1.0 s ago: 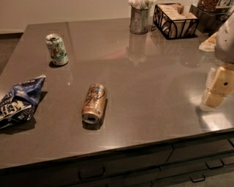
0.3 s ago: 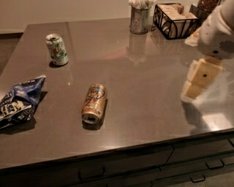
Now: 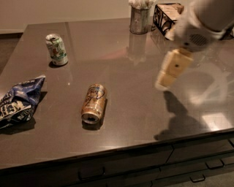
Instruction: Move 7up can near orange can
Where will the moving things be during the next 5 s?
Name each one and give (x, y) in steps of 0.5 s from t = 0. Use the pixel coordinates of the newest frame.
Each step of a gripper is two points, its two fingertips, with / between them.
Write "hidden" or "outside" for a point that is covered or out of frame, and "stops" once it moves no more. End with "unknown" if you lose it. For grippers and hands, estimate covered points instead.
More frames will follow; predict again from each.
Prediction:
green and white 7up can: (57, 50) (57, 50) (57, 50) (57, 50) (57, 50) (57, 50) (57, 50) (56, 50) (54, 51) (59, 49) (72, 48)
robot gripper: (158, 88)/(166, 37) (130, 81)/(142, 35) (102, 74)/(118, 32) (79, 69)/(96, 31) (63, 67)/(81, 32) (52, 66)/(70, 32) (42, 62)/(61, 30) (38, 58)/(55, 32) (40, 51)/(48, 38) (46, 48)/(54, 36) (60, 47)/(67, 34)

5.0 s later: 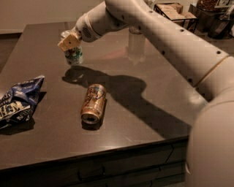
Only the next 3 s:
green and white 7up can: (72, 48) (82, 53) (92, 58) (97, 64) (100, 69) (101, 72) (102, 73)
robot gripper: (60, 47)/(67, 34) (70, 52)/(77, 38) (81, 57)/(86, 42) (87, 63)/(92, 48) (90, 69)/(95, 53) (91, 73)/(96, 57) (91, 75)/(97, 59)

